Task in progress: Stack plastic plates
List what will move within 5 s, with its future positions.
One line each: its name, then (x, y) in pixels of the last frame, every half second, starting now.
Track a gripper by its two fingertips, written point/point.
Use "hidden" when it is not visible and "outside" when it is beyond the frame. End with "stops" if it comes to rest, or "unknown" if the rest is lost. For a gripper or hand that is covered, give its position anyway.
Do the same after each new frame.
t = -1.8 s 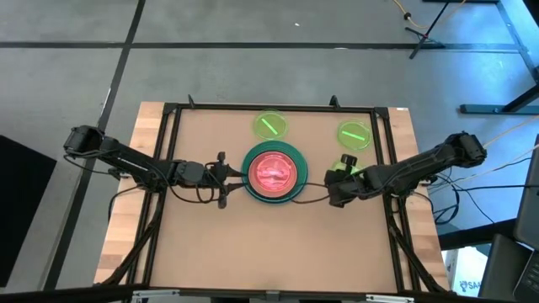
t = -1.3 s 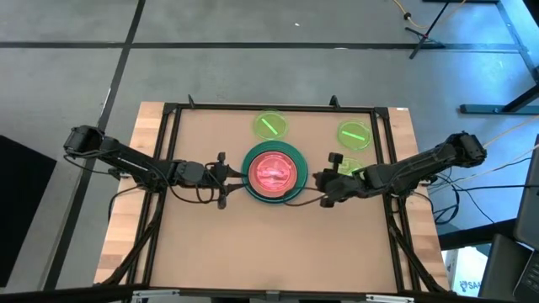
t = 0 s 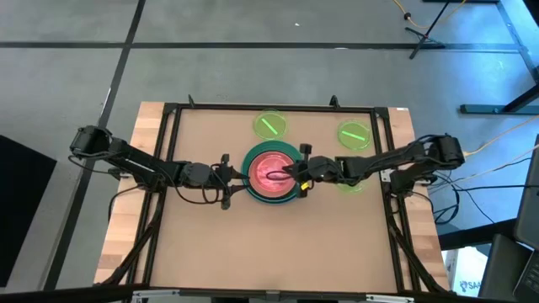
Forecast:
translucent green plate: (351, 176) (351, 176) (351, 176) (351, 176) (351, 176) (350, 176) (350, 175) (351, 172) (340, 166) (307, 165) (281, 164)
robot's right gripper: (283, 168)/(283, 168) (280, 166)/(280, 166) (280, 164)/(280, 164) (282, 165)/(282, 165) (282, 163)/(282, 163) (282, 167)/(282, 167) (325, 181)/(327, 176) (339, 184)/(342, 178) (337, 179)/(337, 178) (314, 171)/(314, 171) (281, 181)/(281, 181)

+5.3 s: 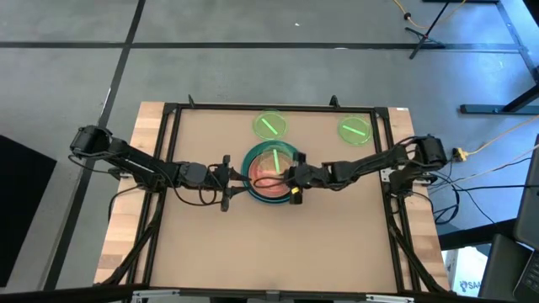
translucent green plate: (355, 130) (355, 130) (355, 130) (355, 130) (347, 129) (317, 136) (291, 149) (280, 161) (274, 169) stops
robot's left gripper: (252, 180)/(252, 187) (252, 181)/(252, 188) (252, 179)/(253, 186) (254, 177)/(254, 184) (254, 178)/(254, 184) (254, 176)/(255, 183) (254, 177)/(254, 183) (255, 171)/(256, 178) (255, 153)/(257, 159) (244, 118)/(248, 121) (253, 117)/(257, 120)
robot's right gripper: (280, 179)/(280, 177) (307, 166)/(309, 157) (332, 142)/(337, 135) (339, 141)/(344, 136) (341, 136)/(341, 136) (314, 145)/(314, 144) (289, 171)/(289, 171) (283, 180)/(283, 179) (284, 187)/(284, 177) (291, 173)/(292, 162) (294, 164)/(296, 154)

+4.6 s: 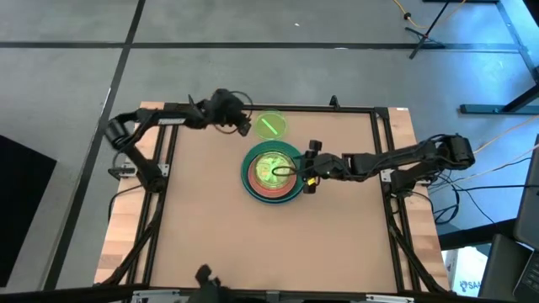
translucent green plate: (270, 126) (270, 126) (270, 127) (269, 127) (273, 129) (274, 144) (272, 167) (272, 171) (272, 176) (272, 182) (272, 182)
robot's left gripper: (246, 117)/(250, 120) (254, 117)/(258, 119) (255, 120)/(258, 122) (259, 119)/(259, 119) (259, 103)/(259, 103) (271, 130)/(271, 130) (268, 148)/(268, 149) (271, 154)/(271, 161) (272, 156)/(274, 162) (275, 163)/(276, 169) (265, 161)/(265, 168)
robot's right gripper: (292, 170)/(294, 159) (295, 164)/(297, 154) (295, 164)/(297, 154) (294, 163)/(296, 153) (297, 160)/(299, 150) (315, 154)/(319, 145) (315, 155)/(318, 146) (311, 165)/(314, 155) (307, 167)/(309, 157) stops

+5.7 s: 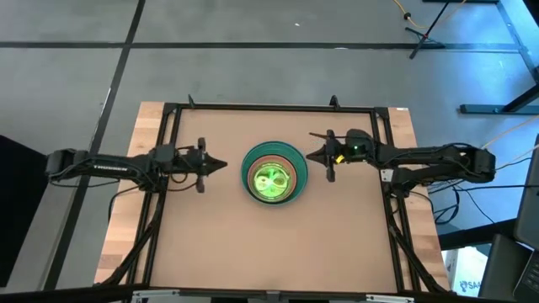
robot's left gripper: (228, 164)/(228, 164) (220, 165)/(220, 165) (217, 165)/(217, 165) (213, 163)/(213, 164) stops
robot's right gripper: (306, 158)/(306, 158) (320, 151)/(320, 150) (329, 153)/(329, 153) (331, 153)/(331, 153) (331, 155)/(331, 155) (339, 154)/(339, 154) stops

